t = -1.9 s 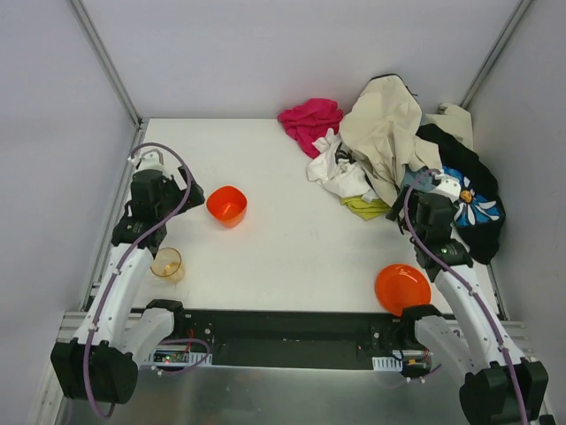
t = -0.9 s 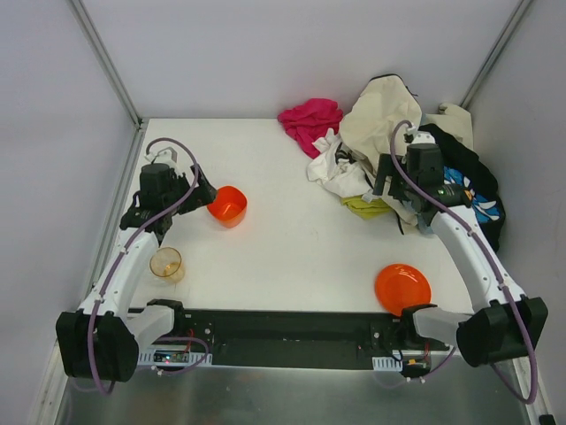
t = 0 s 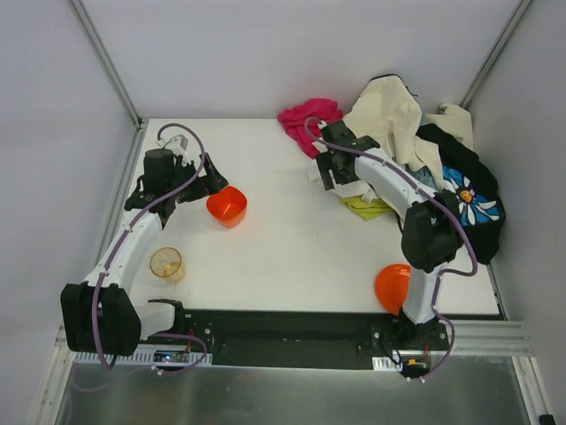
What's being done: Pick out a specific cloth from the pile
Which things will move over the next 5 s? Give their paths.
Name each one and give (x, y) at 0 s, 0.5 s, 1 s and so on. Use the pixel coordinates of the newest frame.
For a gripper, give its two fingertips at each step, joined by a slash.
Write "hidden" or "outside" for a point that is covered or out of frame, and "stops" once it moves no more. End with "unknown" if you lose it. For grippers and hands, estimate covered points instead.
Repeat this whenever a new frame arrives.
white cloth: (339, 168) (339, 169) (340, 170) (340, 165) (374, 143) (382, 159) (376, 163) (371, 165) (371, 167) stops
cream jacket with black lining: (393, 139) (393, 139) (393, 139) (395, 139) (406, 138) stops
blue denim cloth: (423, 195) (423, 195) (423, 195) (423, 195) (427, 193) (425, 206) stops
robot's left gripper: (203, 186)/(228, 180) (206, 179)/(231, 173) (211, 183)/(235, 177) (214, 172)/(237, 166) (217, 174)/(240, 168) (228, 177)/(251, 172) (226, 172)/(249, 166) (220, 166)/(244, 161) (218, 168)/(243, 164) (218, 171)/(243, 168) (222, 173)/(246, 170)
robot's right gripper: (336, 185)/(364, 176) (337, 173)/(365, 166) (337, 184)/(355, 180) (350, 175)/(350, 175) (413, 124)/(413, 124) (423, 179)/(423, 179) (408, 179)/(430, 188) (399, 165)/(428, 175) (349, 134)/(379, 135) (313, 139)/(340, 139) (318, 144)/(343, 149)

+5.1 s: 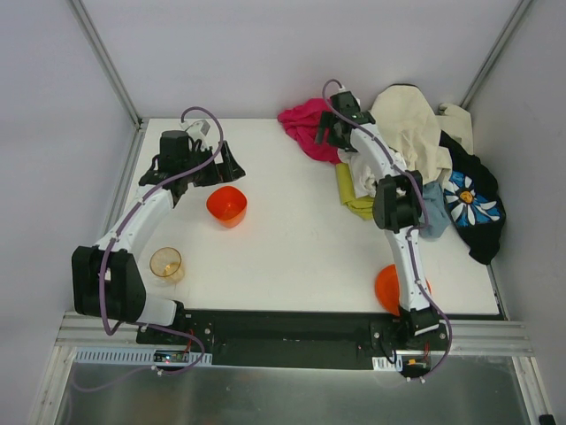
pink cloth: (317, 128) (317, 128) (317, 128) (332, 121) (380, 127) (393, 140) (388, 143) stops
white cloth: (370, 170) (369, 171) (369, 170) (375, 161) (397, 166) (400, 176) (394, 179) (394, 178) (393, 178) (391, 179) (396, 178)
cream jacket with black lining: (409, 138) (409, 138) (409, 138) (411, 141) (416, 137) stops
robot's left gripper: (222, 173)/(246, 171) (224, 175)/(247, 172) (224, 175)/(247, 172) (226, 175)/(249, 172) (229, 177)/(251, 173) (232, 180)/(253, 177) (233, 179)/(254, 176) (234, 177)/(255, 174) stops
robot's right gripper: (323, 143)/(347, 149) (338, 150)/(344, 152) (342, 150)/(342, 150) (371, 104)/(371, 104) (459, 109)/(459, 109) (453, 173)/(453, 173) (431, 181)/(454, 195) (426, 148)/(456, 164) (371, 157)/(395, 172) (374, 149)/(392, 169) (392, 160)/(395, 164)

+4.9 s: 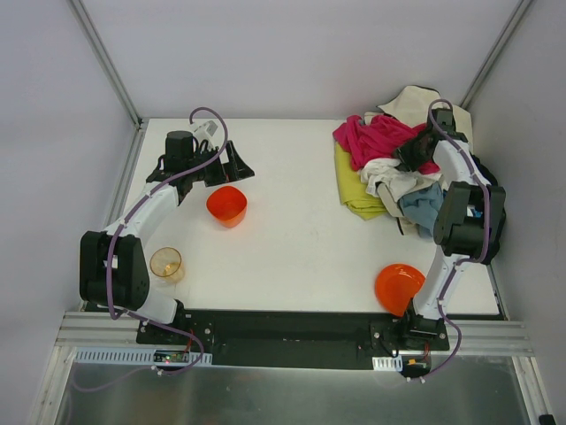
pink cloth: (385, 143) (385, 140) (393, 130) (437, 134) (428, 155) (416, 170) (412, 170) (414, 169) (418, 170) (423, 172) (427, 173)
white cloth: (395, 178) (399, 176) (416, 164) (445, 167) (433, 189) (420, 206) (416, 210) stops
cream jacket with black lining: (417, 135) (417, 135) (420, 136) (429, 136) (429, 133) stops
blue denim cloth: (424, 209) (425, 208) (430, 208) (446, 210) (444, 215) (438, 221) (435, 223) stops
robot's left gripper: (235, 174)/(255, 172) (238, 171)/(257, 168) (240, 169)/(258, 166) (251, 173)/(268, 171) (261, 175)/(279, 172) (264, 178)/(281, 173) (261, 180)/(278, 174) (260, 178)/(277, 173) (263, 177)/(280, 171) (290, 179)/(306, 170) (317, 184)/(333, 173)
robot's right gripper: (392, 159)/(396, 165) (393, 159)/(395, 162) (425, 135)/(427, 138) (492, 123)/(496, 126) (468, 166)/(471, 168) (434, 203)/(437, 205) (423, 200)/(441, 210) (413, 201)/(439, 217) (396, 195)/(423, 208) (375, 186)/(385, 189) (376, 192)/(376, 192)

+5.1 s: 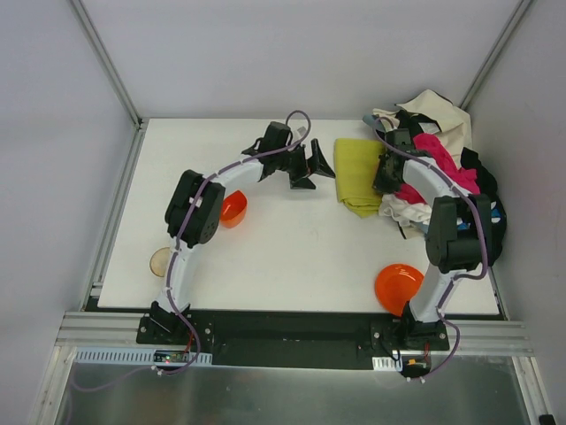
yellow-green folded cloth: (364, 175) (364, 175) (367, 178) (368, 179) (368, 179) (364, 181) (354, 176) (336, 163) (307, 148) (279, 127) (239, 101)
pink cloth: (428, 173) (428, 174) (431, 178) (432, 179) (432, 180) (427, 183) (421, 184) (417, 184) stops
robot's left gripper: (320, 185)/(337, 174) (330, 193)/(346, 181) (334, 190)/(348, 178) (351, 189)/(364, 176) (360, 186)/(360, 186) (357, 188)/(357, 188) (347, 177)/(347, 177) (327, 150)/(328, 149) (298, 120)/(299, 120) (274, 97)/(275, 96) (229, 67)/(229, 67)
robot's right gripper: (378, 191)/(378, 191) (403, 195)/(403, 195) (416, 204)/(416, 204) stops

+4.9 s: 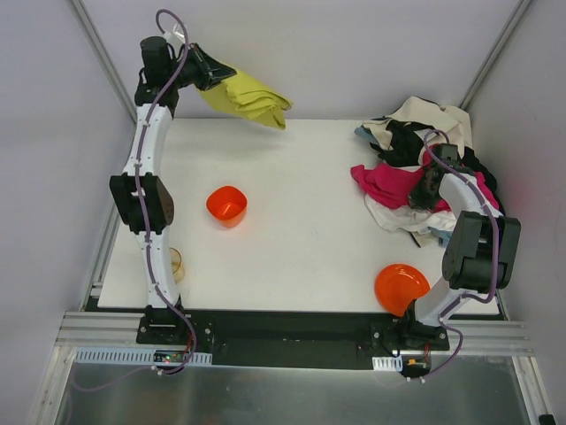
yellow-green folded cloth: (243, 97) (214, 135) (222, 152) (210, 160) (199, 168) (192, 171) stops
robot's left gripper: (234, 67)/(234, 67) (201, 110)/(201, 109) (205, 146)/(205, 146) (193, 170)/(193, 170) (183, 185)/(183, 184) (173, 197)/(178, 185) (166, 198)/(176, 176) (166, 200)/(178, 178) (179, 200)/(200, 184) (190, 200)/(218, 192) (193, 205)/(223, 202)
robot's right gripper: (414, 206)/(414, 206) (410, 206)/(410, 206) (407, 205)/(407, 205) (404, 206)/(404, 206) (402, 206)/(402, 206) (399, 206)/(399, 206) (397, 206)/(397, 206) (383, 203)/(389, 205) (362, 199)/(387, 208) (354, 195)/(380, 204) (354, 195)/(380, 202)

